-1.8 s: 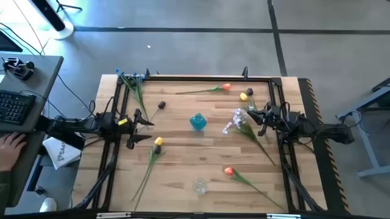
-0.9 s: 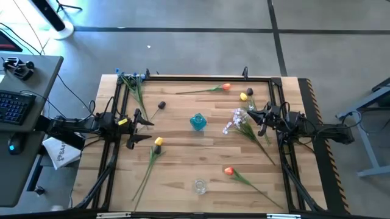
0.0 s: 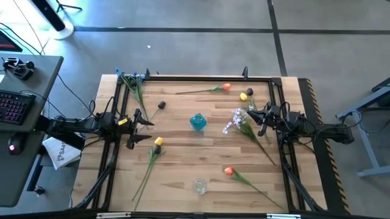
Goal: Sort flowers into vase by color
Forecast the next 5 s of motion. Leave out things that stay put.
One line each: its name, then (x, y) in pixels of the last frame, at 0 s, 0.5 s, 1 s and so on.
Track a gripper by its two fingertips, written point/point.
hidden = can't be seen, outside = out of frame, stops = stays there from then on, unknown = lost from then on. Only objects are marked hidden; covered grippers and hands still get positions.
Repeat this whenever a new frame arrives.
pale lavender flower bunch: (245, 129) (245, 129) (245, 129) (245, 129) (245, 129) (242, 127) (237, 114) (229, 103) (220, 98) (211, 92) (211, 96)
robot's right gripper: (247, 112)/(247, 112) (247, 112)/(247, 112) (249, 107)/(249, 107) (249, 134)/(252, 130) (252, 141)/(258, 136) (253, 140)/(253, 139) (245, 127)/(245, 127) (228, 113)/(228, 113) (208, 103)/(208, 103) (204, 104)/(204, 104) (201, 109)/(202, 104)

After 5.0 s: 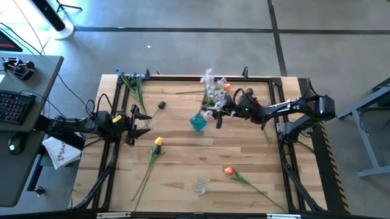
pale lavender flower bunch: (211, 96) (202, 97) stops
black tulip with bare stem: (147, 120) (147, 120) (147, 120) (147, 120) (147, 120) (147, 120) (147, 120) (147, 120) (147, 120) (150, 119) (157, 128)
robot's left gripper: (152, 119)/(151, 129) (152, 119)/(151, 130) (152, 119)/(151, 130) (152, 119)/(151, 130) (152, 113)/(154, 123) (143, 100)/(148, 105) (143, 105)/(150, 108) (145, 116)/(152, 119) (150, 116)/(155, 119) (154, 118)/(154, 118) (171, 114)/(171, 114)
robot's right gripper: (201, 109)/(202, 104) (201, 115)/(203, 107) (215, 121)/(217, 111) (236, 113)/(242, 104) (250, 123)/(258, 118) (235, 125)/(242, 121) (231, 122)/(238, 117) (230, 127)/(235, 121) stops

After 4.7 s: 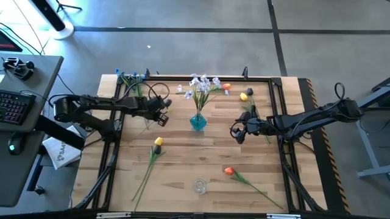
black tulip with bare stem: (152, 118) (160, 135) (168, 152) (184, 164) (194, 168) (198, 167) (202, 165) (206, 166) stops
robot's left gripper: (160, 115)/(160, 115) (173, 121)/(173, 121) (174, 159)/(174, 159) (190, 176)/(190, 176) (201, 174)/(201, 174) (206, 172)/(206, 173) (208, 171)/(203, 176) (197, 155)/(194, 161) (182, 133)/(184, 139) stops
robot's right gripper: (230, 129)/(235, 121) (230, 129)/(235, 121) (229, 129)/(234, 121) (229, 129)/(234, 121) (229, 129)/(234, 121) (229, 130)/(234, 122) (229, 130)/(234, 122) (229, 130)/(234, 122) (236, 153)/(238, 143) (246, 182)/(247, 171) (248, 185)/(250, 177)

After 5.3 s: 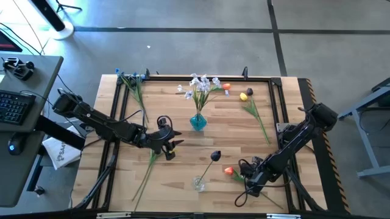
pale lavender flower bunch: (201, 95) (201, 95) (201, 95) (201, 95) (201, 95) (201, 95) (201, 95) (200, 95) (200, 95) (202, 96) (216, 95)
orange tulip: (249, 184) (250, 180) (239, 156) (236, 126) (221, 109) (210, 100) (206, 99) (204, 101) (203, 105) (206, 106) (215, 105)
robot's right gripper: (248, 183)/(249, 176) (249, 175)/(249, 174) (235, 153)/(235, 153) (230, 127)/(230, 127) (224, 108)/(224, 108) (204, 104)/(204, 104) (208, 97)/(208, 97) (203, 101)/(203, 100) (201, 106)/(202, 98) (204, 110)/(206, 101) (217, 110)/(219, 101)

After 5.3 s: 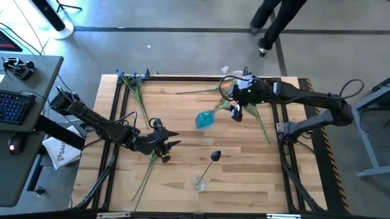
pale lavender flower bunch: (231, 93) (245, 102) (248, 104) (250, 104) (250, 103) (250, 101) (249, 100) (248, 100) (246, 101) (241, 103) (236, 104)
orange tulip: (228, 102) (243, 110) (246, 109) (248, 109) (248, 109) (247, 108) (248, 108) (247, 107) (245, 107) (240, 108) (236, 109)
blue glass vase: (205, 119) (217, 118) (220, 117) (220, 117) (221, 117) (221, 117) (221, 117) (221, 117) (220, 118) (218, 122) (216, 125)
black tulip with leaves: (257, 113) (258, 112) (259, 112) (259, 112) (259, 112) (259, 112) (259, 112) (258, 111) (256, 110) (253, 109) (250, 109)
robot's left gripper: (179, 134)/(181, 141) (179, 134)/(181, 140) (179, 134)/(181, 140) (183, 122)/(185, 128) (185, 125)/(188, 130) (188, 129)/(189, 135) (188, 130)/(190, 136) (188, 131)/(190, 136) (192, 133)/(194, 139) (197, 127)/(199, 132) (201, 128)/(202, 133)
robot's right gripper: (223, 108)/(225, 98) (224, 108)/(226, 98) (242, 128)/(244, 119) (241, 120)/(241, 111) (243, 113)/(242, 107) (240, 110)/(239, 106) (243, 110)/(241, 103) (243, 108)/(242, 105) (237, 106)/(237, 105) (231, 111)/(231, 111) (230, 111)/(230, 111)

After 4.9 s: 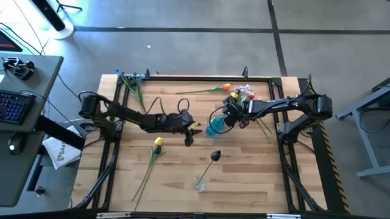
pale lavender flower bunch: (236, 105) (235, 104) (229, 98) (225, 100) (225, 106) (226, 112) (221, 120) (217, 124) (218, 119) (216, 110) (208, 112)
orange tulip: (236, 109) (235, 108) (232, 104) (229, 107) (227, 112) (226, 118) (221, 125) (217, 128) (218, 125) (218, 119) (216, 120)
blue glass vase: (216, 125) (216, 126) (214, 127) (207, 136) (198, 150) (186, 161) (185, 162) (189, 158) (193, 148) (197, 140) (195, 137)
robot's left gripper: (200, 126)/(202, 132) (205, 128)/(206, 133) (205, 129)/(206, 134) (204, 125)/(206, 130) (201, 121)/(203, 126) (177, 159)/(177, 165) (179, 178)/(179, 181) (183, 171)/(183, 174) (189, 159)/(189, 162) (198, 150)/(197, 153) (199, 145)/(199, 148)
robot's right gripper: (230, 111)/(230, 111) (229, 111)/(229, 111) (222, 109)/(222, 109) (220, 114)/(220, 114) (219, 120)/(219, 120) (220, 122)/(220, 122) (214, 130)/(214, 130) (210, 136)/(210, 136) (209, 132)/(209, 132) (208, 127)/(208, 127) (204, 127)/(204, 127)

